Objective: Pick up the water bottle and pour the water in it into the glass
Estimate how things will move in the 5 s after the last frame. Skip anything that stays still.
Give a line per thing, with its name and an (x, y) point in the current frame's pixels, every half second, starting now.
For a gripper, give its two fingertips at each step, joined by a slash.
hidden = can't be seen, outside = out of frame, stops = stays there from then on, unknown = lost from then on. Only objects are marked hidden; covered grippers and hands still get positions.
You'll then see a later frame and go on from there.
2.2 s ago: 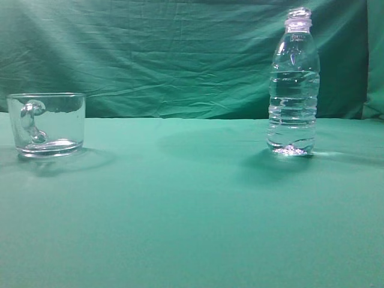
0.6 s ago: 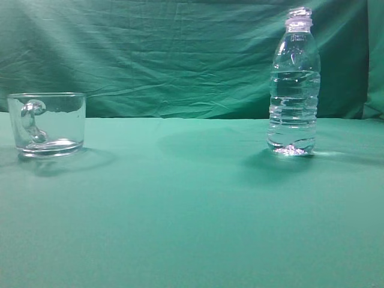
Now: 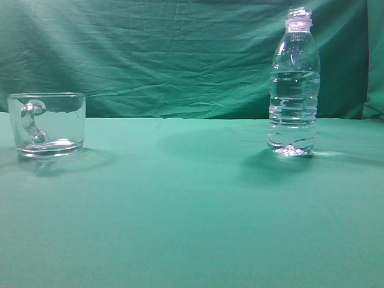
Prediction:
clear plastic water bottle: (295, 83) (295, 83) (295, 83) (295, 83) (295, 83) (295, 83) (294, 83) (293, 83) (293, 83) (289, 77) (267, 43)
robot's right gripper: outside outside outside (313, 33)/(360, 38) (281, 65)/(324, 69) (264, 95)/(305, 98) (265, 94)/(298, 97) (268, 95)/(295, 97) (268, 95)/(295, 97) (271, 96)/(291, 97) (249, 52)/(267, 49)

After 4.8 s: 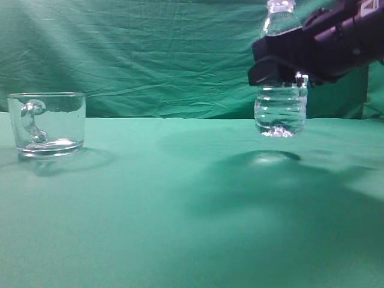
clear plastic water bottle: (281, 62) (245, 16) (178, 30) (137, 56) (110, 62) (103, 61) (101, 65) (106, 79) (111, 82) (114, 83) (115, 83)
robot's right gripper: (256, 71)/(276, 71) (225, 27)/(242, 23) (162, 48)/(176, 39) (126, 78)/(138, 66) (110, 81)/(116, 65) (105, 81)/(105, 63) (105, 82)/(103, 62) (111, 101)/(107, 83) (115, 101)/(110, 82) (121, 100)/(115, 82) (123, 100)/(117, 82)

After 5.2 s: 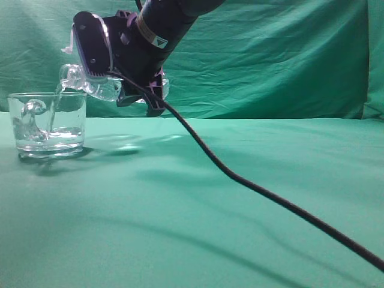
clear plastic water bottle: (115, 83) (119, 69) (130, 22) (177, 0) (254, 0) (301, 6) (305, 33) (300, 73) (297, 81) (295, 83) (295, 83)
robot's right gripper: (123, 100)/(117, 82) (118, 100)/(118, 82) (114, 37)/(132, 33) outside/(183, 3) outside/(279, 4) (282, 25)/(297, 27) (275, 55)/(291, 57) (279, 91)/(295, 91) (274, 93)/(290, 94) (263, 83)/(296, 90) (273, 30)/(307, 41)

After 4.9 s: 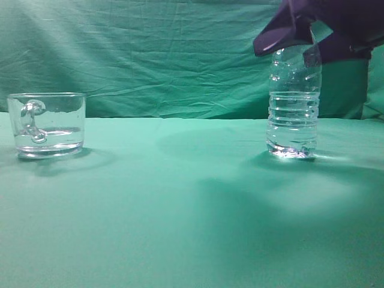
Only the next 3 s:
robot's right gripper: (271, 42)/(306, 52) outside outside stops

